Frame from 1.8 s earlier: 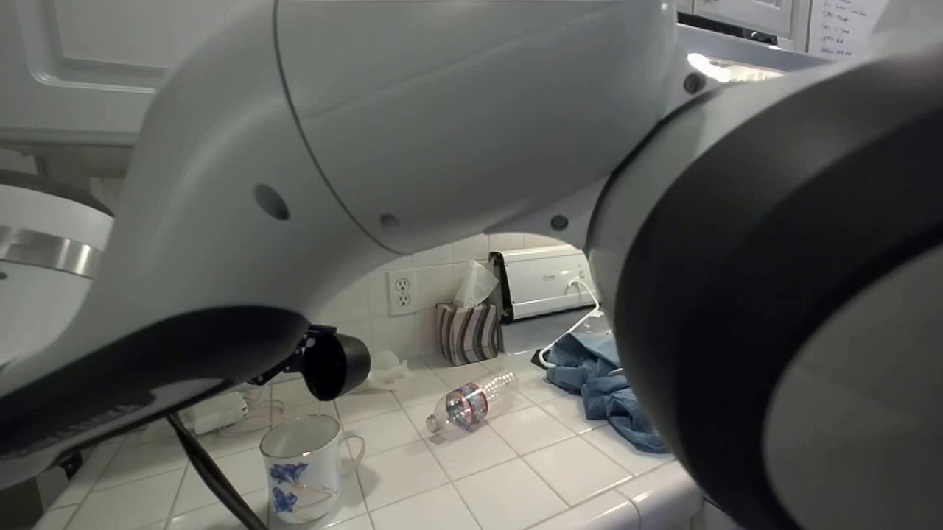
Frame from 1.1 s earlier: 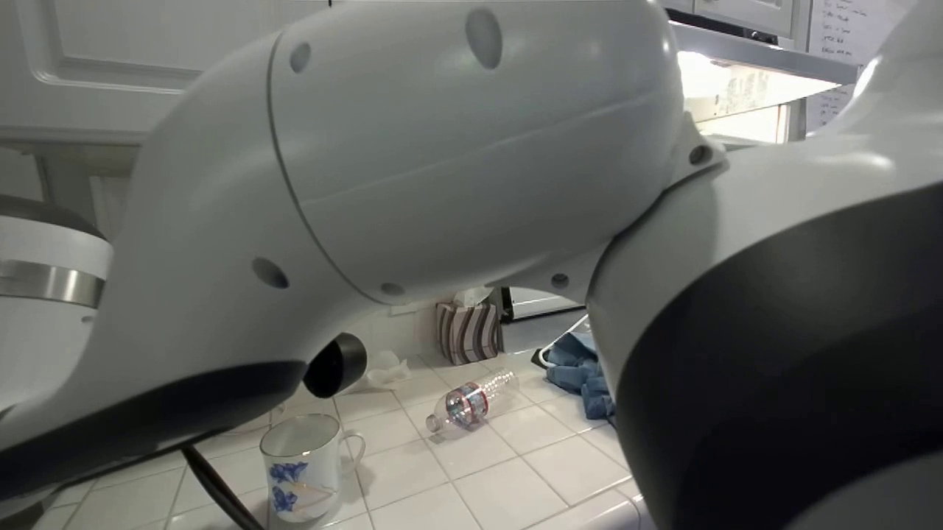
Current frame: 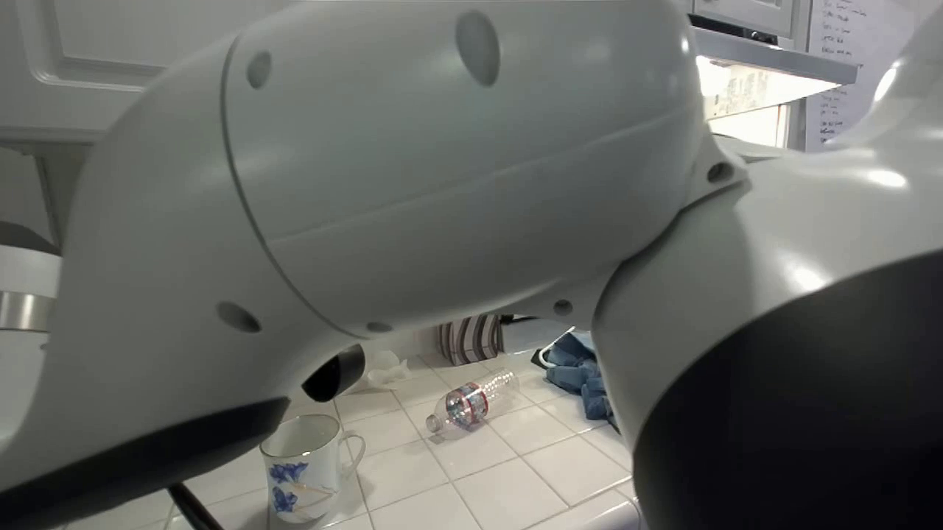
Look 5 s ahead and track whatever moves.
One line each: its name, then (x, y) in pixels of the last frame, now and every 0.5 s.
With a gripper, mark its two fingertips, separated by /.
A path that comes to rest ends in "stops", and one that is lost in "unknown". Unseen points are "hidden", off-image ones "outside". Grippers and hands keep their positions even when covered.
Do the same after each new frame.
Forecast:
black measuring cup: (333, 370) (333, 367) hidden hidden hidden hidden hidden (320, 347) (319, 357) (315, 364) (295, 360)
gripper: (319, 327)/(319, 328) (317, 323)/(317, 324) (313, 320)/(313, 321) (305, 320)/(305, 322) (302, 317)/(302, 319) (301, 315)/(301, 317) (309, 309)/(309, 311) (320, 311)/(320, 313) (331, 326)/(331, 328) (335, 339)/(334, 340) (319, 340)/(318, 340)

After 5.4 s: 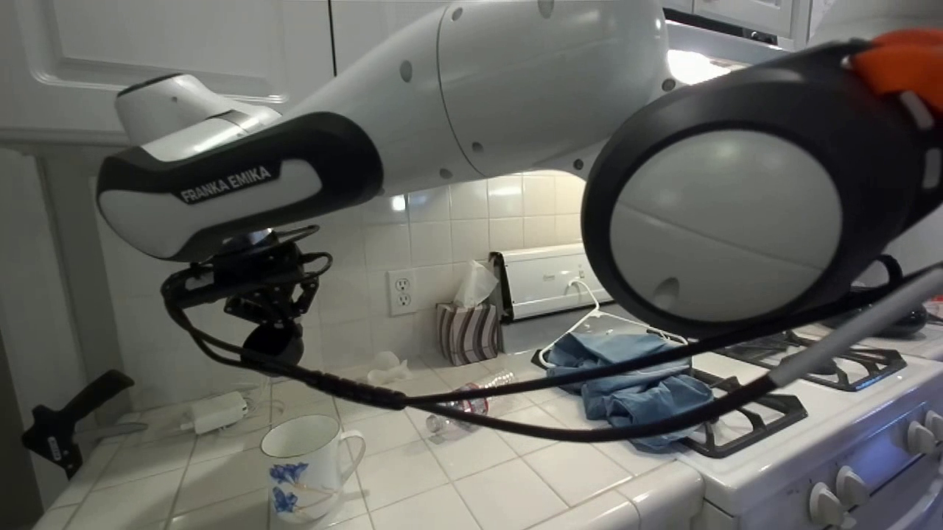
black measuring cup: (273, 346) (255, 349) (254, 350) (258, 357) (273, 366) (286, 380) (299, 382) (310, 385) (315, 392) stops
gripper: (299, 329)/(298, 330) (285, 335)/(284, 335) (286, 338)/(284, 338) (289, 343)/(288, 343) (302, 353)/(301, 353) (313, 369)/(312, 369) (327, 372)/(326, 372) (334, 378)/(333, 378) (341, 390)/(340, 390) (339, 393)/(338, 392) (336, 395)/(335, 395)

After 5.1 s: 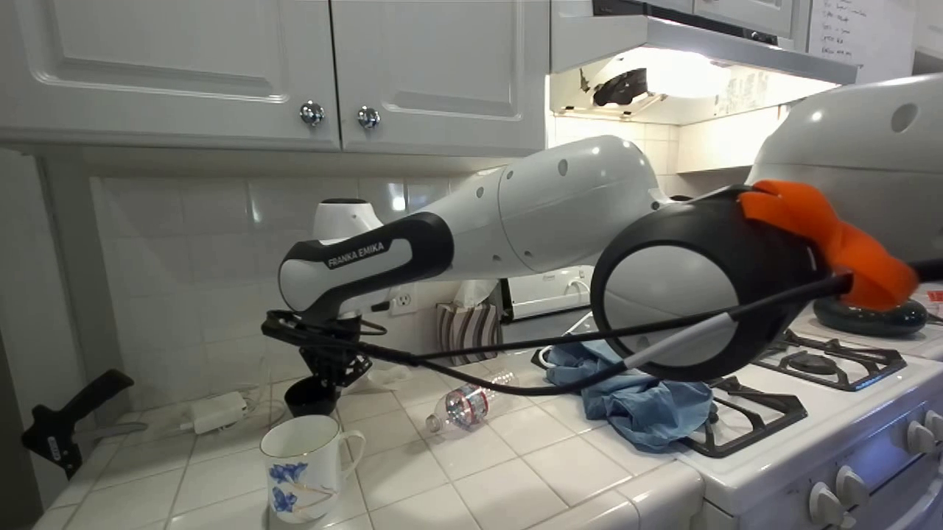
gripper: (336, 396)/(335, 395) (341, 399)/(330, 395) (346, 400)/(312, 389) (357, 395)/(309, 391) (359, 375)/(307, 390) (343, 365)/(290, 381) (343, 365)/(290, 381) (335, 381)/(282, 401) (328, 389)/(274, 405) (336, 384)/(284, 402) (307, 362)/(256, 388)

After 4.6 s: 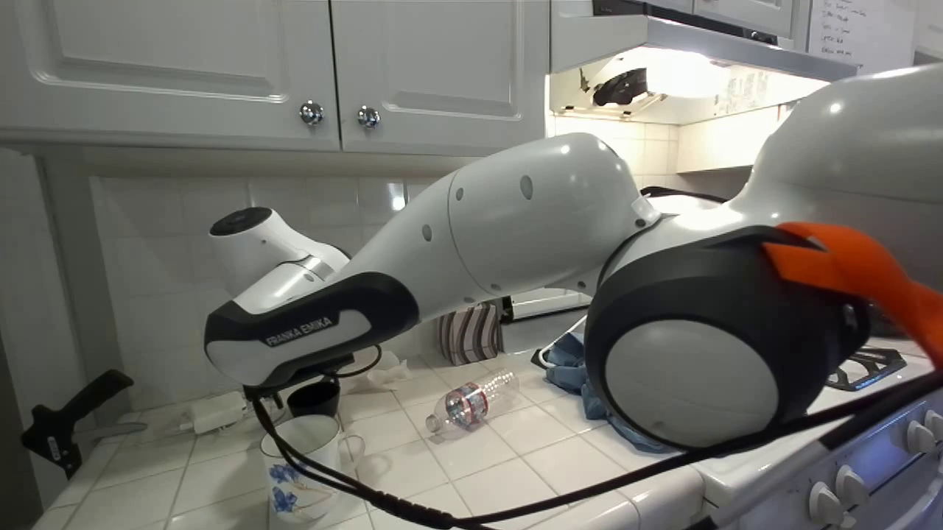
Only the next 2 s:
gripper: (335, 379)/(284, 399) (297, 358)/(246, 385) (241, 351)/(180, 376) (230, 357)/(165, 379) (177, 400)/(102, 435)

